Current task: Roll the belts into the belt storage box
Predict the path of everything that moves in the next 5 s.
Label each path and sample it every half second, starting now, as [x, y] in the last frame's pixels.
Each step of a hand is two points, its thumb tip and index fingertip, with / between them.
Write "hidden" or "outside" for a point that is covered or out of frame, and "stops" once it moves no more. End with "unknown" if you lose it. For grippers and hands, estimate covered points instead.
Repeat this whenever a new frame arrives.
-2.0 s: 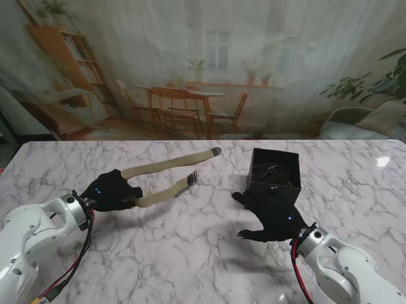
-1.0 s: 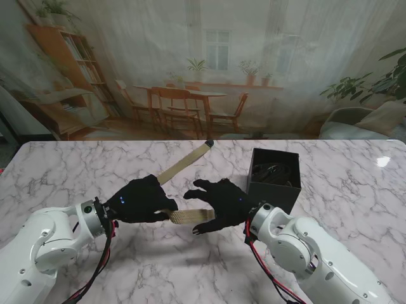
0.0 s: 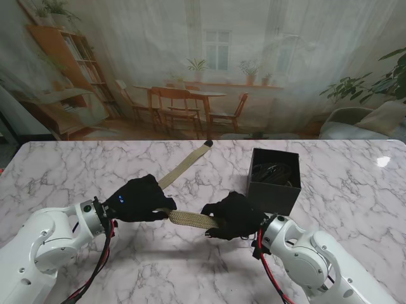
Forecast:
khaki woven belt: [180, 195] [189, 205] [194, 211] [196, 212] [196, 212] [187, 217] [178, 220] stops
left hand: [168, 216]/[176, 209] [166, 222]/[173, 218] [157, 241]/[173, 221] [152, 241]/[169, 223] [148, 224]/[156, 222] [121, 220]/[126, 214] [106, 221]/[112, 211] [105, 231]/[107, 212] [104, 232]/[111, 212] [120, 216]/[123, 198] [146, 211]/[149, 195]
right hand: [206, 234]/[202, 213] [230, 241]/[226, 226] [244, 247]/[239, 234] [248, 247]/[245, 235] [252, 247]/[249, 235] [258, 250]/[254, 237] [256, 258]/[251, 243] [254, 262]/[251, 242] [257, 254]/[255, 237] [267, 243]/[266, 224] [278, 235]/[276, 219]

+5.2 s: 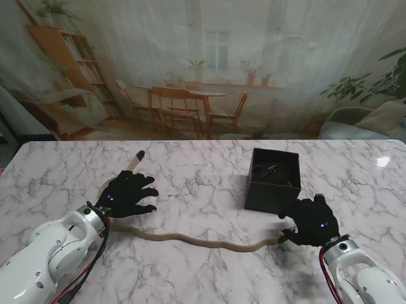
left hand: [156, 209]/[158, 194] [154, 208]/[155, 193] [153, 209]/[154, 194] [152, 210]/[153, 194] [151, 210]/[153, 194] [151, 211]/[154, 194] [152, 212]/[155, 194] [150, 214]/[153, 195] stops
right hand: [282, 232]/[280, 217] [282, 235]/[280, 216] [280, 236]/[277, 222] [279, 238]/[275, 229] [275, 238]/[268, 229] [270, 239]/[259, 228] [266, 243]/[264, 236] [270, 242]/[265, 239] [282, 247]/[269, 247] [287, 258]/[272, 253] [279, 257]/[268, 250]

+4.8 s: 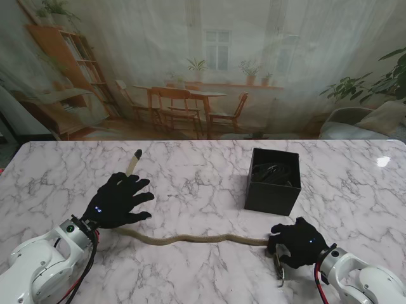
khaki woven belt: [180, 225] [181, 224] [181, 223] [181, 223] [187, 220] [195, 219] [195, 220] [197, 221] [199, 221] [200, 221] [203, 222]
right hand: [281, 258]/[271, 253] [276, 255]/[263, 244] [270, 251]/[254, 234] [264, 244]/[248, 234] [265, 255]/[263, 247] [274, 251]/[263, 244] [273, 257]/[263, 255] [272, 259]/[264, 255] [270, 260]/[264, 254] [267, 260]/[263, 252] [265, 258]/[262, 249]

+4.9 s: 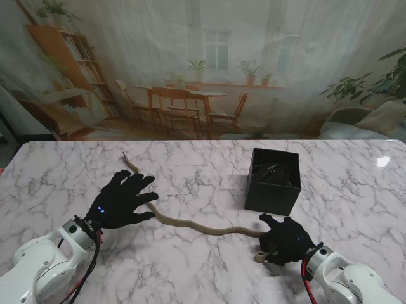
khaki woven belt: [203, 222] [205, 222] [206, 221] [208, 221] [211, 222] [211, 222] [211, 222] [212, 222] [212, 223] stops
right hand: [266, 258]/[263, 250] [263, 256]/[261, 246] [261, 251]/[251, 238] [261, 250]/[251, 242] [258, 255]/[254, 247] [264, 260]/[254, 247] [276, 262]/[255, 245] [277, 261]/[255, 249] [277, 260]/[257, 252] [272, 261]/[256, 253] [266, 263]/[256, 253]

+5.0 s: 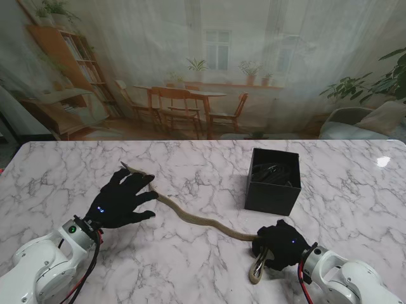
khaki woven belt: [213, 225] [214, 227] [214, 225] [214, 223] [214, 222] [222, 219] [223, 217] [223, 216] [224, 217] [223, 221] [223, 225]
right hand: [266, 263]/[256, 253] [260, 260]/[251, 250] [257, 255]/[238, 237] [252, 250]/[234, 241] [252, 249]/[243, 246] [252, 265]/[247, 248] [257, 260]/[247, 247] [262, 255]/[247, 247] [264, 254]/[247, 248] [262, 260]/[247, 254] [259, 265]/[247, 257]

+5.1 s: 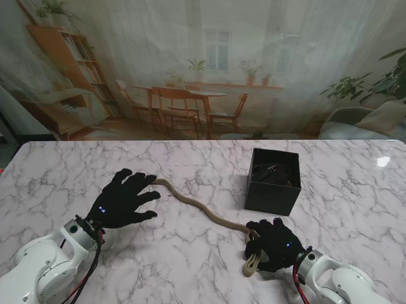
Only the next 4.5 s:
khaki woven belt: [223, 226] [228, 231] [229, 232] [230, 234] [230, 235] [230, 235] [230, 236] [228, 237] [225, 239] [225, 239]
left hand: [157, 215]/[160, 196] [157, 215]/[161, 196] [158, 215]/[161, 196] [163, 220]/[169, 199] [177, 232]/[188, 207] [191, 232]/[206, 210] [197, 229]/[214, 213] [195, 223]/[200, 219] [177, 221]/[181, 215] [176, 218]/[181, 214]
right hand: [258, 266]/[247, 257] [252, 269]/[249, 252] [252, 265]/[248, 250] [251, 261]/[243, 247] [251, 264]/[243, 249] stops

